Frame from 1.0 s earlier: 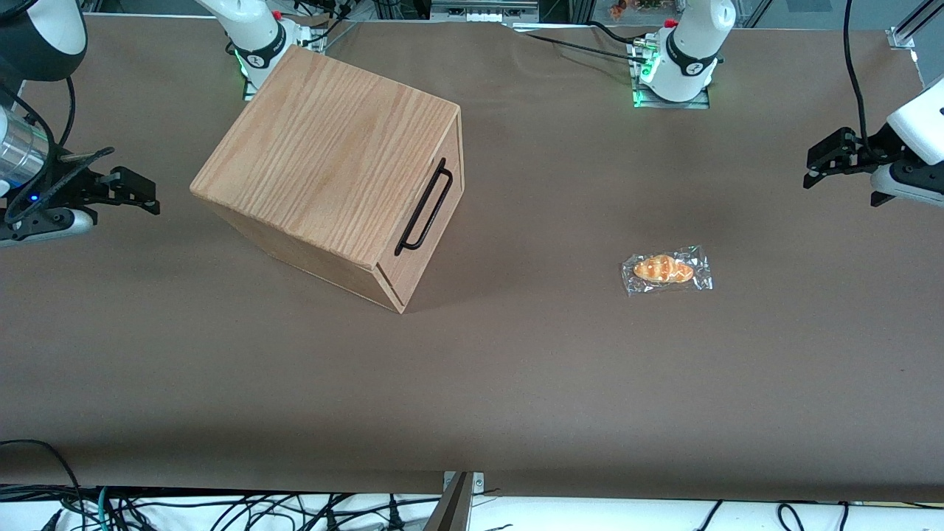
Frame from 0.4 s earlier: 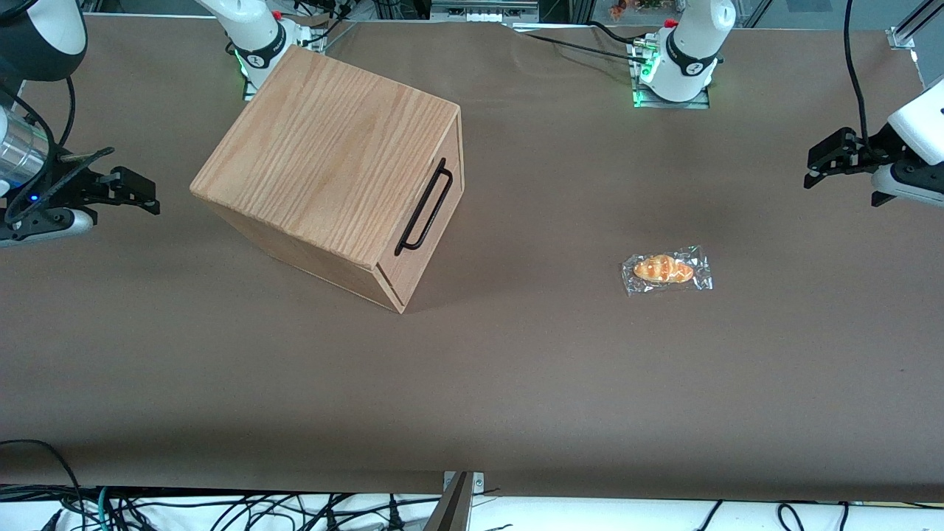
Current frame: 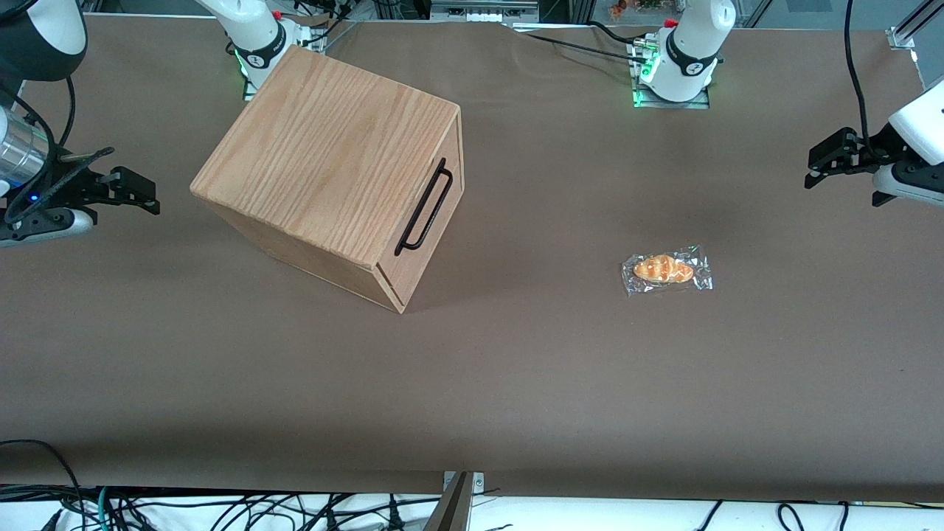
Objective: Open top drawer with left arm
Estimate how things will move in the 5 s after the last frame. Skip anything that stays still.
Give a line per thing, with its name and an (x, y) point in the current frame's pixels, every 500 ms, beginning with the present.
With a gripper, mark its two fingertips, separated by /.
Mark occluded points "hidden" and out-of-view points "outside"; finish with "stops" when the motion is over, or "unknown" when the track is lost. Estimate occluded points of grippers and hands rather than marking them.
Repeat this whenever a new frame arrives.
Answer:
wooden top drawer with black handle: (354, 181) (354, 181) (354, 181) (354, 181) (354, 181) (354, 181) (354, 181) (354, 181) (355, 182) (366, 186) (400, 200)
gripper: (809, 183)/(872, 199) (810, 183)/(874, 199) (811, 183)/(874, 199) (805, 184)/(867, 200) (721, 204)/(764, 224) (595, 199)/(631, 225) (462, 189)/(502, 211) (429, 200)/(469, 219) (428, 207)/(467, 224) (437, 218)/(477, 234) (471, 248)/(511, 261)

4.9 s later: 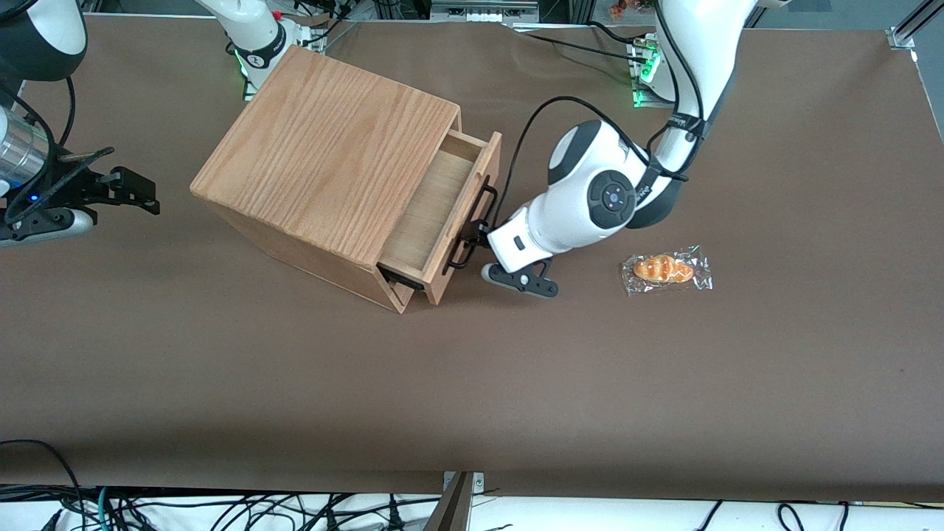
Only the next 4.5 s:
wooden top drawer with black handle: (397, 199) (418, 208) (428, 211) stops
gripper: (465, 244)/(506, 257) (486, 256)/(527, 268) (496, 260)/(537, 271) (508, 247)/(552, 255) (627, 281)/(669, 279) (732, 277)/(775, 282) (812, 217)/(869, 228) (800, 176)/(860, 191) (803, 183)/(864, 196) (804, 183)/(865, 196)

